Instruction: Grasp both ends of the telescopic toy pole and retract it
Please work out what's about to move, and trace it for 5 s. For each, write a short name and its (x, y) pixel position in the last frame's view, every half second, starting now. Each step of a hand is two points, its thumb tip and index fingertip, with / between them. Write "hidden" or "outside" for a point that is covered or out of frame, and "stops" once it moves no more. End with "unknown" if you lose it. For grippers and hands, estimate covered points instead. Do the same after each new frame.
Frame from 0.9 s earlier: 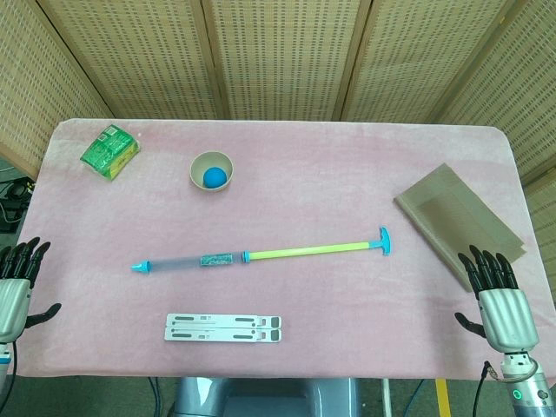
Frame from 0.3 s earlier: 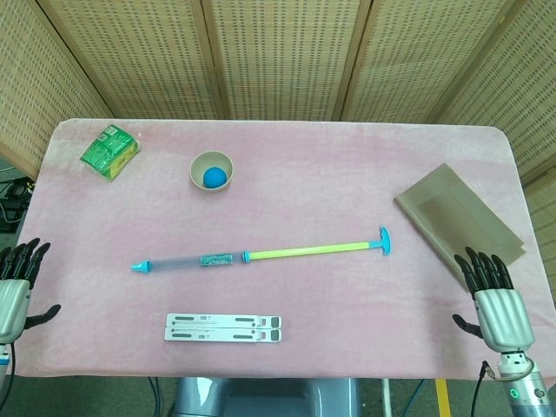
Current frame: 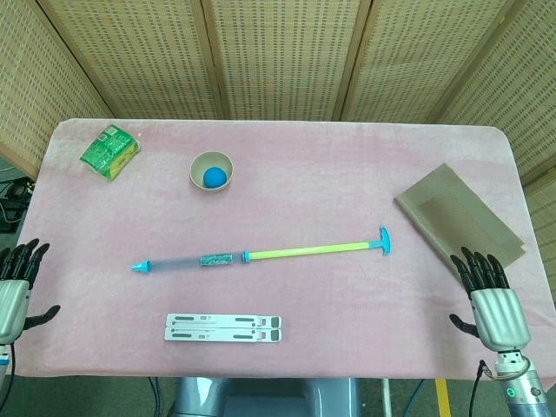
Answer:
blue and green telescopic toy pole: (262, 255) (262, 255) (262, 255) (262, 255) (262, 255) (263, 255) (261, 256) (257, 254) (273, 242) (284, 239) (287, 239)
left robot hand: (59, 307)/(48, 244) (58, 305)/(45, 243) (62, 306)/(50, 244) (61, 305)/(49, 242) (63, 304)/(51, 242) (63, 304)/(53, 242) (64, 304)/(54, 243) (67, 304)/(58, 241) (70, 290)/(61, 236) (90, 271)/(88, 248) (126, 268)/(126, 248)
right robot hand: (450, 315)/(451, 255) (408, 289)/(404, 249) (367, 267)/(363, 242) (367, 248)/(365, 235) (375, 248)/(374, 238) (376, 248)/(375, 241) (376, 250)/(374, 242) (376, 243)/(374, 235) (394, 223)/(391, 212) (406, 217)/(403, 207) (409, 218)/(407, 207)

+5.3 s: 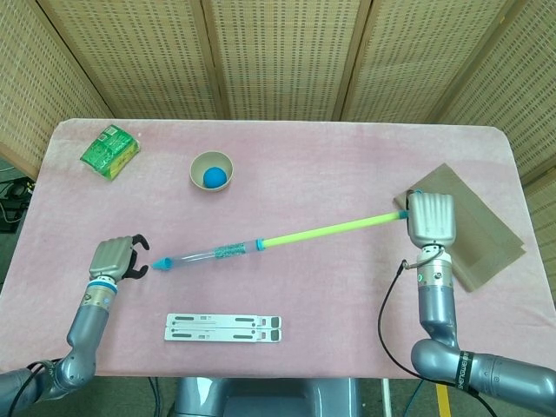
blue and green telescopic toy pole: (289, 239) (289, 239) (289, 240) (287, 240) (283, 240) (278, 242) (275, 245) (271, 249) (274, 252) (281, 248) (290, 236)
left robot hand: (147, 267)/(149, 248) (160, 274)/(162, 253) (166, 273)/(169, 256) (165, 267)/(170, 255) (164, 264)/(168, 251) (171, 260)/(176, 247) (184, 256)/(189, 242) (191, 255)/(195, 241) (192, 257)/(198, 240) (190, 268)/(196, 234) (168, 285)/(173, 229)
right robot hand: (411, 218)/(409, 208) (410, 220)/(408, 209) (410, 221)/(408, 211) (408, 223)/(406, 212) (401, 227)/(399, 217) (384, 235)/(381, 225) (365, 246)/(362, 236) (350, 254)/(347, 243) (350, 256)/(347, 244) (363, 259)/(360, 237) (387, 269)/(384, 226)

